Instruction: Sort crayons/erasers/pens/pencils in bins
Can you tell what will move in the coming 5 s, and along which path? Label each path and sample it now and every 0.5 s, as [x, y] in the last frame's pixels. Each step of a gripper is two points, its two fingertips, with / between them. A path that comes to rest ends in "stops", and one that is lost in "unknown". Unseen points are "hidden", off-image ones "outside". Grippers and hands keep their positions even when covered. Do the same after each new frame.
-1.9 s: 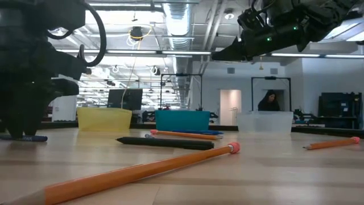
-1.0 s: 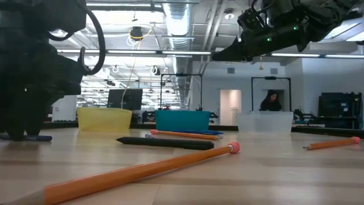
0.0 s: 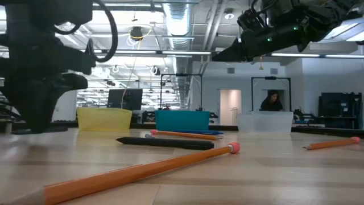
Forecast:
dark blue crayon: [40, 131] [107, 113] [155, 95] [163, 84] [171, 73] [177, 65] [177, 65] [177, 65] [178, 65] [181, 67] [208, 74]
robot's left gripper: [43, 131]/[41, 132] [115, 115]/[115, 115] [157, 95]/[157, 95] [173, 76]/[173, 75] [178, 68]/[178, 67] [179, 63]/[179, 62] [180, 62]/[180, 62] [180, 63]/[180, 62] [180, 63]/[180, 62] [180, 65]/[180, 58] [177, 67]/[177, 66]
robot's right gripper: [212, 58]/[212, 58] [201, 67]/[201, 67] [189, 71]/[189, 73] [186, 59]/[187, 71] [183, 53]/[185, 66] [178, 48]/[180, 60] [178, 51]/[179, 56] [172, 50]/[174, 57] [172, 51]/[173, 53] [174, 56]/[175, 57] [205, 72]/[206, 73]

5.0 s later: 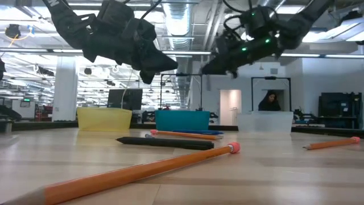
dark blue crayon: [205, 72] [258, 101] [266, 116] hidden hidden hidden hidden hidden hidden hidden hidden
black pen: [165, 143] [165, 143] [165, 143] [165, 143] [165, 143] [165, 143] [165, 143] [165, 143] [166, 142] [163, 140] [164, 124]
robot's left gripper: [177, 67]/[177, 66] [178, 64]/[178, 64] [167, 70]/[167, 70] [160, 53]/[160, 53] [168, 70]/[168, 70] [162, 84]/[162, 84] [157, 93]/[150, 90] [161, 119]/[153, 119] [158, 134]/[152, 138] [150, 147]/[144, 150] [143, 155]/[142, 156]
robot's right gripper: [201, 71]/[202, 71] [252, 99]/[253, 99] [257, 121]/[258, 121] [253, 124]/[257, 124] [249, 100]/[251, 100] [234, 71]/[234, 71] [234, 69]/[234, 69] [235, 73]/[235, 73] [232, 70]/[233, 70] stops

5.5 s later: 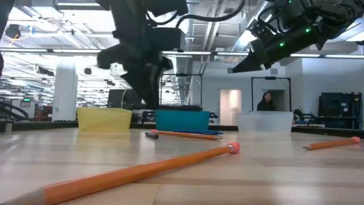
black pen: [165, 107] [179, 84] [184, 89] hidden hidden hidden hidden hidden hidden hidden hidden
blue and grey pen: [152, 135] [165, 135] [168, 135] stops
orange pencil with pink eraser: [332, 143] [332, 143] [332, 143] [332, 143] [332, 143] [332, 143] [332, 143] [332, 143] [332, 143] [332, 143] [320, 137]
robot's left gripper: [155, 108]/[155, 108] [175, 83]/[176, 83] [181, 103]/[182, 103] [180, 120]/[180, 121] [178, 119]/[178, 121] [173, 94]/[173, 94] [173, 81]/[173, 81] [170, 74]/[170, 74] [159, 86]/[159, 86] [158, 87]/[158, 87] [158, 89]/[158, 89]
robot's right gripper: [233, 70]/[233, 70] [233, 71]/[233, 71] [232, 69]/[232, 69] [233, 69]/[233, 70] [233, 70]/[233, 70] [235, 73]/[235, 73] [235, 74]/[235, 74] [232, 69]/[232, 69] [263, 83]/[261, 84] [355, 121]/[332, 119] outside/[348, 148]

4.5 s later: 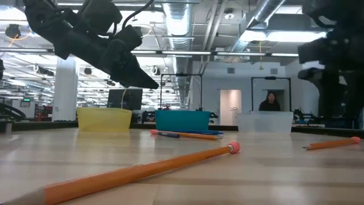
orange pencil with pink eraser: [332, 143] [320, 137] [308, 131] [254, 93] [191, 47] [172, 56] [172, 55] [169, 58] [169, 60] [168, 62] [162, 70]
robot's left gripper: [158, 87]/[158, 87] [158, 89]/[158, 89] [158, 89]/[158, 89] [166, 75]/[167, 66] [174, 58]/[175, 44] [179, 69]/[181, 54] [191, 66]/[193, 51] [188, 64]/[188, 58] [187, 61]/[187, 60] [187, 64]/[187, 64] [178, 76]/[178, 76]
robot's right gripper: [355, 121]/[332, 119] outside/[348, 148] [342, 143]/[337, 142] [270, 99]/[267, 98] [206, 58]/[204, 56] [186, 58]/[185, 56] [186, 57]/[185, 55] [187, 56]/[186, 54] [188, 56]/[185, 51] [196, 56]/[188, 40] [223, 59]/[218, 48]

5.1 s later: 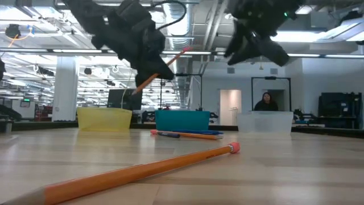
orange pencil with pink eraser: [160, 72] [136, 61] [120, 75] [117, 89] [118, 97] [118, 98] [116, 101] [113, 106] [110, 112] [109, 116] [109, 116]
robot's left gripper: [173, 77]/[173, 77] [141, 68]/[141, 68] [120, 85]/[120, 85] [120, 97]/[120, 97] [122, 103]/[122, 103] [121, 106]/[121, 106] [120, 107]/[120, 107] [115, 112]/[115, 112] [112, 114]/[114, 114] [116, 103]/[120, 105] [117, 106]/[120, 107]
robot's right gripper: [229, 65]/[225, 57] [239, 87]/[239, 86] [231, 67]/[231, 67] [231, 69]/[231, 69] [234, 77]/[234, 77] [233, 78]/[233, 78] stops

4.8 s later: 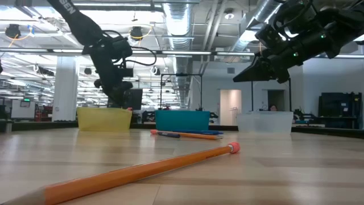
robot's left gripper: [120, 105]/[122, 106] [116, 107]/[119, 108] [128, 84]/[128, 84] [151, 51]/[151, 51] [149, 51]/[149, 51] [149, 43]/[149, 43] [149, 43]/[149, 43] [148, 50]/[148, 50] [145, 54]/[145, 54] [142, 54]/[142, 54] [139, 60]/[139, 60]
robot's right gripper: [234, 80]/[234, 80] [234, 81]/[234, 81] [233, 79]/[233, 79] [232, 68]/[232, 68] [232, 66]/[232, 66] [232, 67]/[232, 67] [242, 67]/[242, 68] [246, 74]/[246, 77] [234, 73]/[235, 78] [221, 68]/[218, 77] [249, 89]/[230, 92]

